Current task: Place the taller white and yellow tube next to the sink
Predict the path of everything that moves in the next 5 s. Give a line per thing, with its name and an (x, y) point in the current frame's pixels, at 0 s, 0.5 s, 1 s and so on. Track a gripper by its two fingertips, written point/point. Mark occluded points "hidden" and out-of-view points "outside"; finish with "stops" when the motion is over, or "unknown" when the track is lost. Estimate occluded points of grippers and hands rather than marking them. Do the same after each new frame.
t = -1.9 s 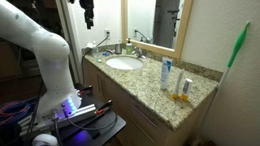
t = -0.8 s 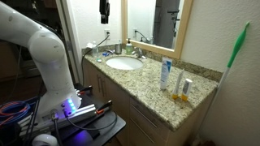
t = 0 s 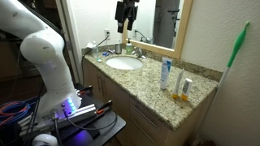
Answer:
taller white tube with yellow cap: (178, 84) (178, 84) (178, 84) (178, 84) (178, 84) (178, 84) (178, 84) (178, 84) (178, 83) (179, 81) (179, 79)
gripper: (122, 33)/(130, 30) (128, 36)/(138, 35) (145, 48)/(160, 47) (157, 54)/(175, 54) (166, 60)/(185, 61) (170, 65)/(188, 69) (171, 66)/(190, 71) (171, 69)/(189, 74) (175, 73)/(187, 76) (181, 75)/(183, 75) (182, 70)/(183, 70)

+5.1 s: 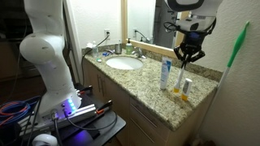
taller white tube with yellow cap: (179, 78) (187, 46) (179, 28) (168, 14) (161, 16) (156, 27) (153, 38) (152, 45) (150, 51) (149, 57) (149, 61)
gripper: (183, 68)/(183, 68) (190, 33)/(191, 33) (189, 14)/(190, 13) outside (157, 8)/(157, 8) (154, 19)/(155, 19) (153, 31)/(153, 31) (152, 38)/(152, 37) (146, 47)/(147, 47) (148, 53)/(148, 53) (150, 54)/(151, 54)

